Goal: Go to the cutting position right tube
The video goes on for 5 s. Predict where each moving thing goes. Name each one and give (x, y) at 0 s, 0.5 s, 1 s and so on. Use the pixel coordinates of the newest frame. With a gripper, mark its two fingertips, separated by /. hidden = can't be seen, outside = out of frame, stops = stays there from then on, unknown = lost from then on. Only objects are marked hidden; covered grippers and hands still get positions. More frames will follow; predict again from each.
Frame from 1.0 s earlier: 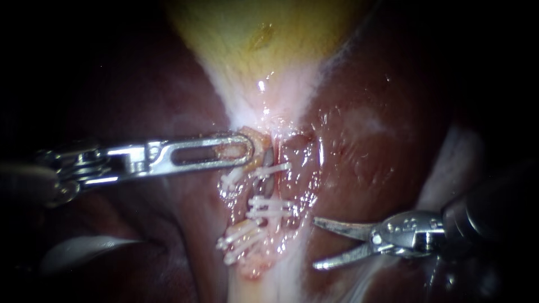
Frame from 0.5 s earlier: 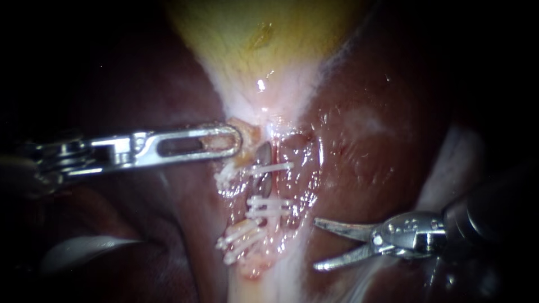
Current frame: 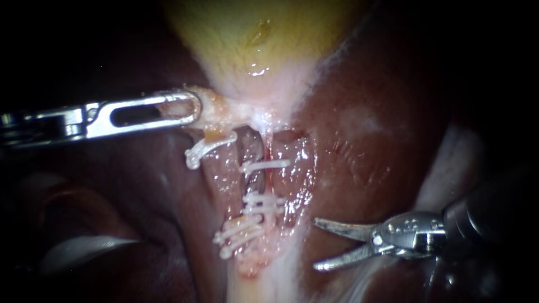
thin red artery with white clips: (269, 175) (266, 174) (266, 174) (266, 174) (266, 174) (266, 174) (262, 174) (256, 175) (251, 174) stops
right gripper: (314, 220)/(314, 267) (310, 215)/(310, 262) (298, 194)/(292, 235) (287, 177)/(281, 212) (278, 171)/(272, 200) (268, 176)/(256, 201) (254, 177)/(251, 203) (232, 176)/(236, 206) (212, 170)/(219, 201) (209, 178)/(219, 210) (208, 178)/(218, 210)

